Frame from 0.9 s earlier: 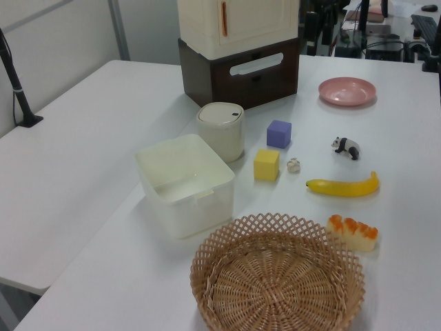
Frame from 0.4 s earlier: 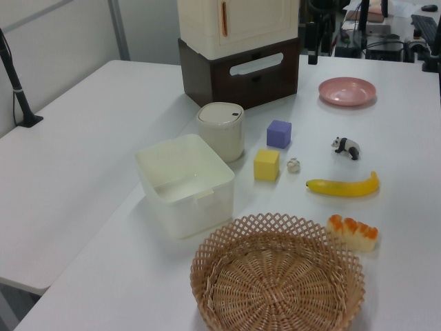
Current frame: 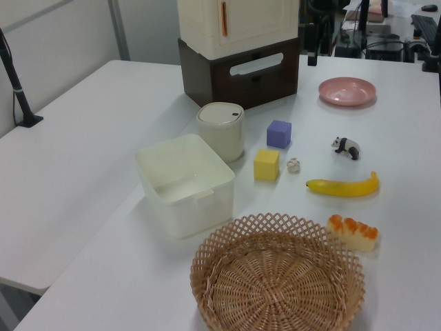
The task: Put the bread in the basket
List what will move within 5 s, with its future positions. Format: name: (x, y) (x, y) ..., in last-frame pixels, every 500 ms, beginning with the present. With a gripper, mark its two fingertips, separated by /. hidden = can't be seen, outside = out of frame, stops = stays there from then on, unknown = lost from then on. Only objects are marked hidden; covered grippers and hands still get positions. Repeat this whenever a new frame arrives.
gripper: (324, 54)/(313, 65) (324, 49)/(312, 61) (327, 48)/(316, 60) (326, 51)/(315, 63) (326, 55)/(316, 68) (327, 64)/(318, 78) (340, 79)/(336, 95) (350, 124)/(344, 142) (349, 174)/(342, 192) (347, 211)/(340, 232) (350, 229)/(343, 248)

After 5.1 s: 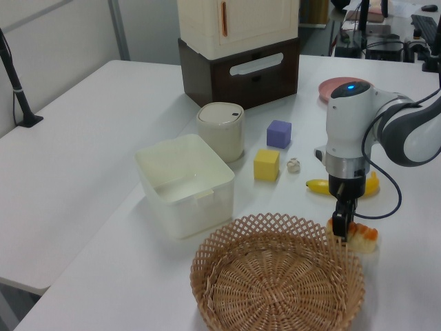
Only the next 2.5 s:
bread roll with orange top: (352, 235) (359, 208) (327, 205) (278, 251) (278, 260) (278, 261)
gripper: (348, 229)/(342, 246) (355, 208)/(349, 221) (331, 159)/(321, 169) (300, 211)/(284, 226) (290, 205)/(268, 225) (310, 94)/(298, 110)

